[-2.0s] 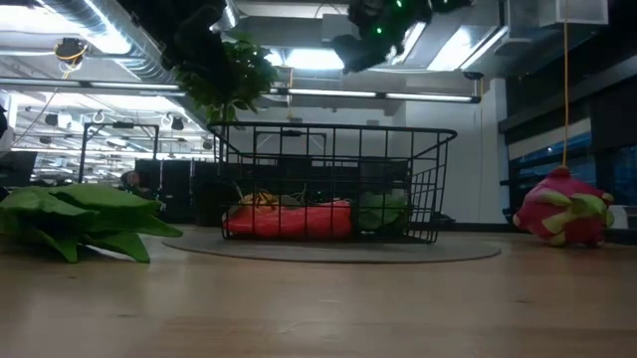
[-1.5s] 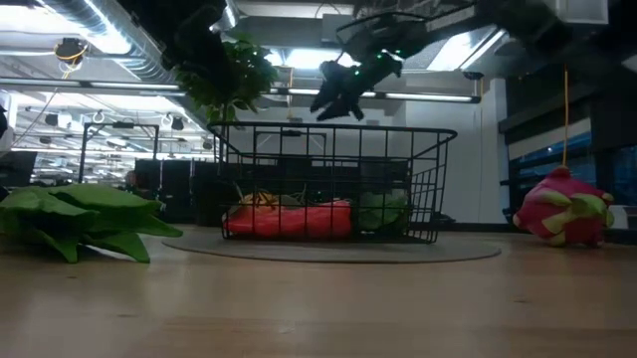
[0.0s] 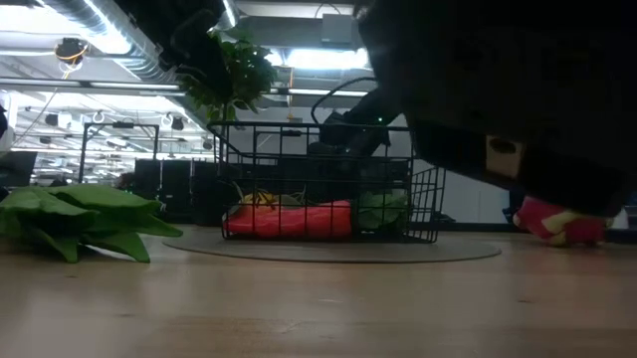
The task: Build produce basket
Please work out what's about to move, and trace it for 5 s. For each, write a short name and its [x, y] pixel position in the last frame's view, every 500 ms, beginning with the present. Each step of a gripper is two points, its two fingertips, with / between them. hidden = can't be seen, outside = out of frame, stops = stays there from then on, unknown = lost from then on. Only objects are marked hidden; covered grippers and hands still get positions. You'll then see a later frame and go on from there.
green cucumber: hidden hidden hidden hidden [333, 180] [328, 134] [330, 141] [331, 185] stops
robot's left gripper: [228, 91]/[233, 90] [228, 91]/[233, 90] [228, 91]/[233, 90] [226, 93]/[231, 92] [226, 93]/[231, 92] [226, 93]/[230, 93] [226, 93]/[231, 93] [226, 93]/[231, 93] [208, 108]/[213, 108] [181, 120]/[182, 118] [101, 120]/[103, 107]
robot's right gripper: [303, 205]/[309, 213] [313, 212]/[320, 219] [317, 215]/[321, 219] [318, 214]/[318, 214] [309, 156]/[309, 156] [322, 120]/[322, 120] [331, 135]/[331, 135] [340, 141]/[340, 142] [352, 123]/[354, 126] [411, 47]/[411, 54] [453, 87]/[454, 92]

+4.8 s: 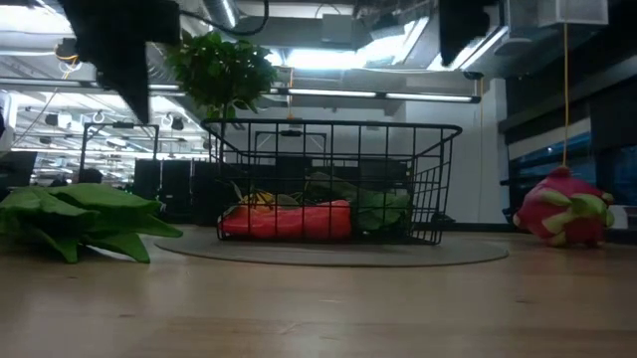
purple eggplant: hidden hidden hidden hidden hidden hidden [8, 159] [170, 55] [260, 89] [301, 177] [309, 196]
robot's left gripper: [150, 121]/[149, 114] [51, 125]/[62, 114] outside/[5, 154] outside outside outside outside [232, 31]/[234, 28] [320, 70]/[324, 68] [287, 73]/[294, 68] [143, 57]/[141, 49]
robot's right gripper: [443, 63]/[444, 69] [470, 123]/[473, 126] [494, 138]/[497, 140] [495, 134]/[495, 136] [494, 133]/[494, 135] [490, 131]/[491, 134] [490, 131]/[490, 134] [491, 131]/[491, 134] [508, 134]/[511, 136] [519, 130]/[521, 133] [517, 130]/[520, 133]

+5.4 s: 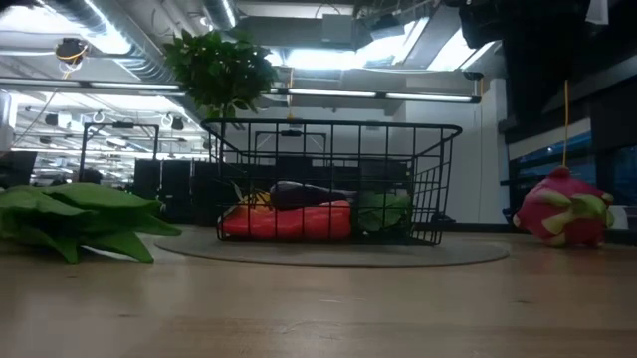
yellow pear: hidden hidden hidden hidden hidden hidden hidden [185, 50] [282, 103] [281, 170] [268, 181]
robot's left gripper: outside outside outside outside outside outside outside outside [283, 9]/[283, 9] [292, 38]/[292, 38] [252, 49]/[251, 49]
robot's right gripper: [512, 128]/[515, 132] [498, 122]/[501, 127] [498, 122]/[502, 127] [498, 122]/[502, 128] [498, 122]/[502, 128] [498, 122]/[502, 128] [498, 122]/[502, 128] [498, 122]/[502, 128] [498, 122]/[501, 128] [500, 122]/[503, 128] [509, 120]/[511, 126]

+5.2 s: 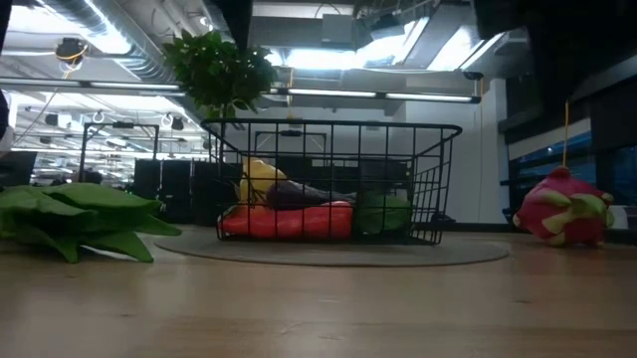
pink dragon fruit: [563, 208] [563, 208] [563, 208] [563, 208] [563, 208] [563, 209] [563, 210] [530, 203] [512, 180] [561, 138] hidden
robot's right gripper: [540, 119]/[540, 126] [552, 125]/[565, 127] [550, 162]/[566, 159] [571, 172]/[589, 168] [568, 169]/[588, 164] [560, 208]/[616, 194] [554, 223]/[590, 209] [589, 190]/[589, 190] [553, 151]/[553, 151] [591, 102]/[591, 102] outside

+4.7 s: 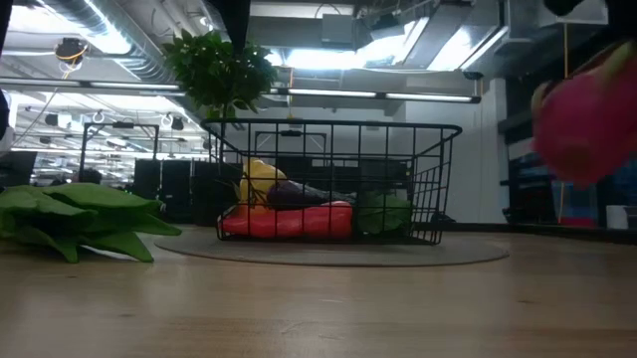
pink dragon fruit: [587, 120] hidden [313, 70] [365, 133] [400, 175] stops
robot's left gripper: [244, 51]/[244, 52] [244, 51]/[244, 52] [238, 52]/[237, 53] [228, 53]/[227, 54] [221, 48]/[221, 49] [235, 51]/[237, 55] [273, 90]/[276, 89] [282, 142]/[290, 145] [288, 161]/[296, 170] [276, 181]/[282, 188] [261, 188]/[267, 193]
robot's right gripper: outside outside [356, 21]/[357, 26] [354, 48]/[356, 52] [371, 63]/[373, 63] [401, 101]/[404, 101] [469, 134]/[472, 133] [464, 131]/[467, 130] stops

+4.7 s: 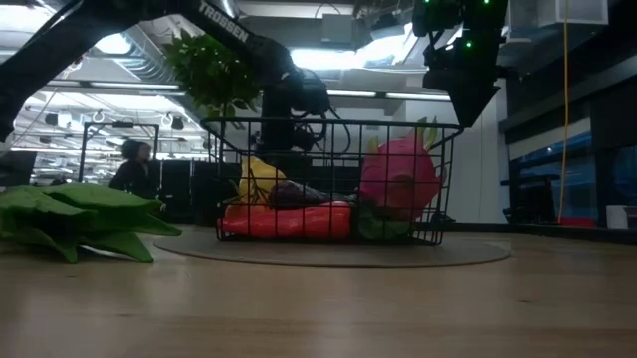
yellow star fruit: hidden hidden hidden [297, 186] [308, 138] [319, 97] [326, 140] [327, 176] stops
robot's left gripper: [267, 182]/[273, 189] [256, 197]/[261, 202] [263, 201]/[265, 203] [287, 184]/[287, 184] [308, 124]/[308, 124] [320, 72]/[320, 71] [319, 76]/[316, 70] [283, 14]/outside [187, 51]/[165, 28] [187, 141]/[168, 129] [204, 142]/[189, 132]

